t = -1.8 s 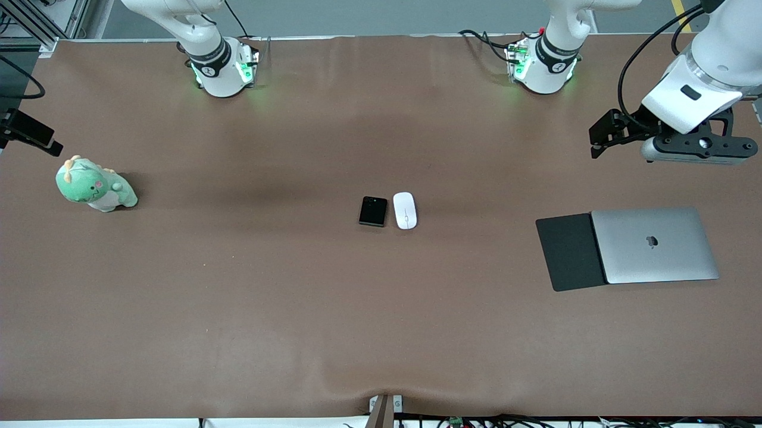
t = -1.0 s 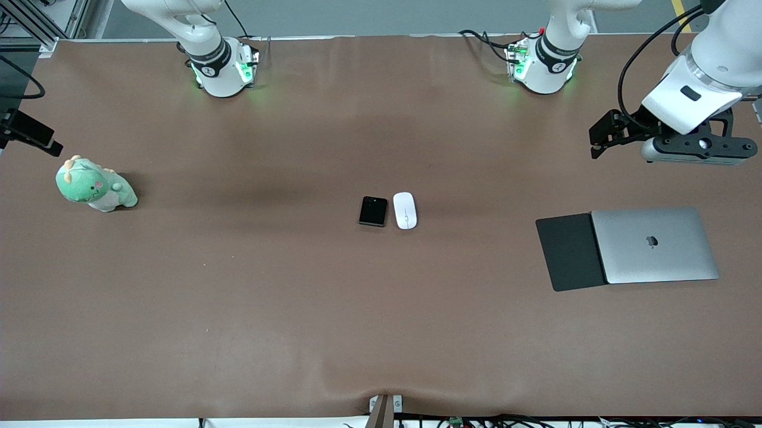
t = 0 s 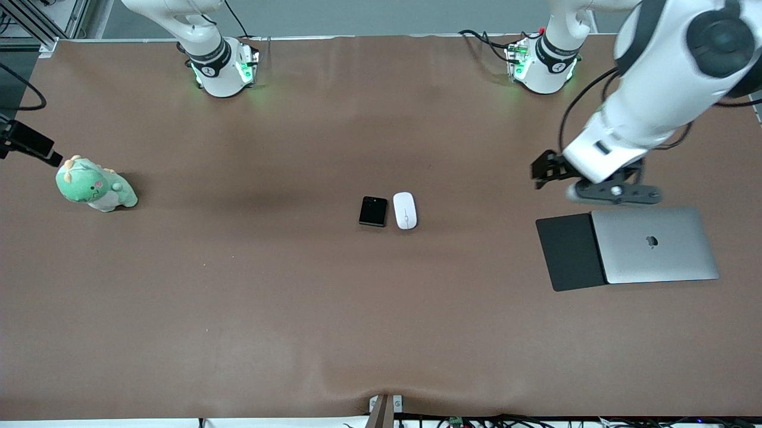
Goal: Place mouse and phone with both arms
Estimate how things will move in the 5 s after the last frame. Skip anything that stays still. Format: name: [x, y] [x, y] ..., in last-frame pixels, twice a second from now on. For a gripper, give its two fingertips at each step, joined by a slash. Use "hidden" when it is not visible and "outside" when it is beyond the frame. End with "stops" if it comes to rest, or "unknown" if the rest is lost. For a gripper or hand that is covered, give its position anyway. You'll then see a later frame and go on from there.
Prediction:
robot's left gripper: [539, 185]/[585, 189] [471, 203]/[512, 204] [432, 214]/[469, 212] [404, 219]/[438, 217] [395, 219]/[426, 216] [391, 215]/[421, 211] [390, 214]/[420, 210] [395, 214]/[414, 211] [399, 216]/[417, 213] [435, 225]/[455, 221] [489, 232]/[510, 229]
robot's right gripper: [9, 154]/[58, 162] [14, 159]/[62, 166] [14, 159]/[62, 166] [14, 159]/[62, 166] [14, 159]/[63, 166] [51, 164]/[99, 167] [103, 180]/[149, 178] [137, 194]/[181, 191] [164, 200]/[206, 196] [171, 206]/[213, 201] [220, 207]/[261, 201]

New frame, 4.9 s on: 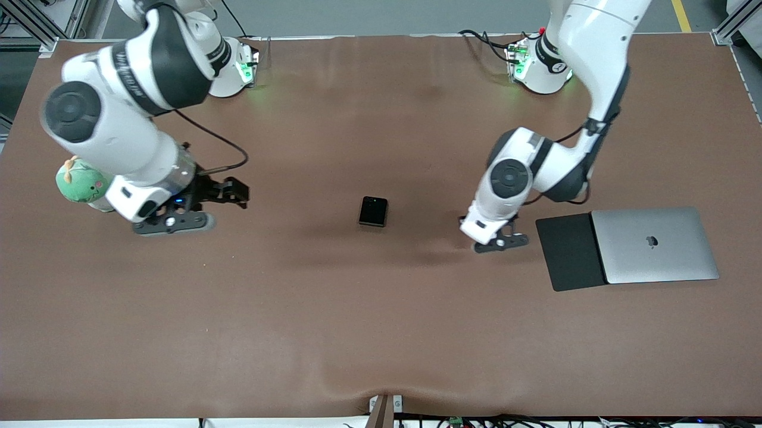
small black phone: [374, 212] [374, 212] [374, 212] [374, 212] [374, 212] [374, 212] [374, 212] [374, 212] [374, 212] [352, 214] [263, 219]
robot's left gripper: [473, 229]/[493, 225] [522, 240]/[542, 237] [552, 244]/[573, 243] [558, 249]/[578, 248] [557, 254]/[577, 253] [558, 254]/[584, 253] [565, 259]/[599, 258] [574, 243]/[613, 243] [590, 205]/[637, 205] [604, 175]/[654, 175] [610, 151]/[662, 151]
robot's right gripper: [203, 209]/[244, 204] [269, 218]/[307, 213] [327, 224]/[360, 222] [344, 221]/[375, 221] [357, 209]/[386, 210] [357, 210]/[386, 211] [359, 212]/[389, 214] [359, 213]/[389, 215] [363, 214]/[387, 215] [339, 215]/[365, 220] [253, 216]/[283, 221]

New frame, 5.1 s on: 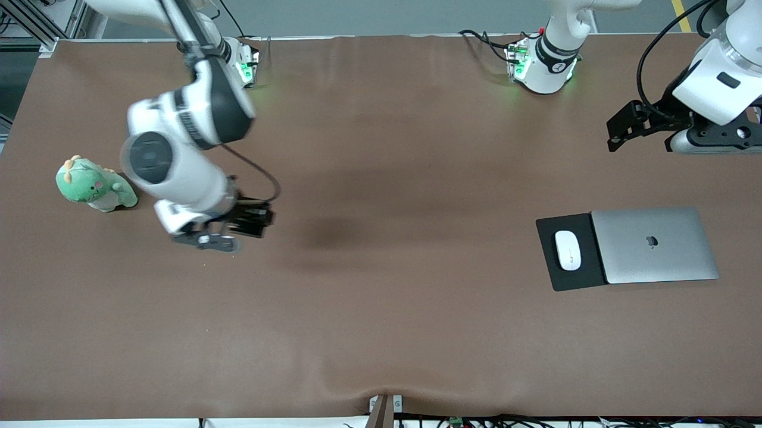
small black phone: [249, 220] [195, 220] [141, 220] [144, 213] [149, 209] [156, 210] [161, 212] stops
robot's right gripper: [237, 217]/[267, 222] [152, 221]/[182, 222] [130, 221]/[156, 222] [133, 214]/[158, 214] [138, 210]/[161, 210] [145, 210]/[168, 210] [147, 212]/[170, 212] [145, 212]/[173, 212] [131, 217]/[160, 216] [100, 221]/[136, 221] [97, 215]/[139, 218]

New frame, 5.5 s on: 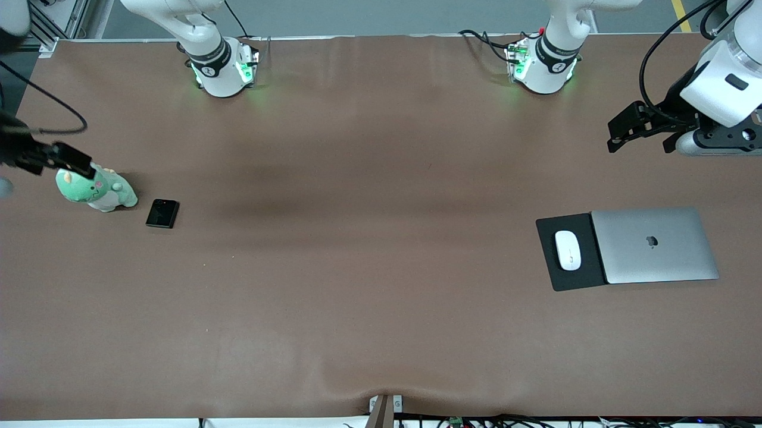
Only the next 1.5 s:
robot's right gripper: [45, 171]/[93, 176] [27, 150]/[77, 155] [31, 156]/[77, 162] [32, 159]/[78, 164]

